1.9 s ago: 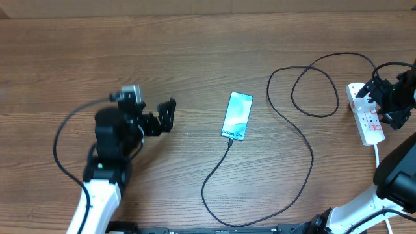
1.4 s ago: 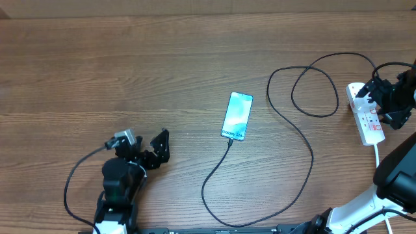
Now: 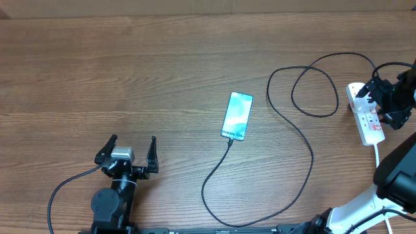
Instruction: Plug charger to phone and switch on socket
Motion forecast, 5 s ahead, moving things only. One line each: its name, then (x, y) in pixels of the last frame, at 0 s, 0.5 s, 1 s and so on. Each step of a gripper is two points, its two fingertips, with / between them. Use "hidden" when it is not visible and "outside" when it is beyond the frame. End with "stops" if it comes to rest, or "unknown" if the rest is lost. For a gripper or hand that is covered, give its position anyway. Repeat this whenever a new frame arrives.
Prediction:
robot's right gripper: (357, 95)/(380, 117) (357, 95)/(380, 117) (357, 95)/(380, 117) (357, 95)/(380, 117) (357, 95)/(380, 117) (359, 93)/(383, 115) (331, 72)/(361, 89) (285, 75)/(318, 82) (286, 75)/(320, 81) (284, 79)/(317, 85) (274, 110)/(303, 115)

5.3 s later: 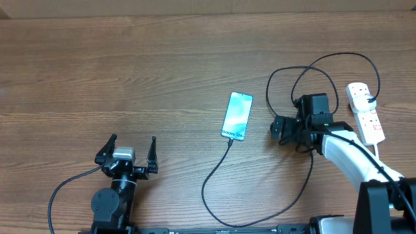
robot's right gripper: (272, 127)/(300, 131) (270, 122)/(296, 126) (272, 135)/(299, 137) (274, 142)/(300, 143) (276, 142)/(302, 142) (278, 141)/(305, 140) (280, 136)/(309, 131) (284, 135)/(313, 129) stops

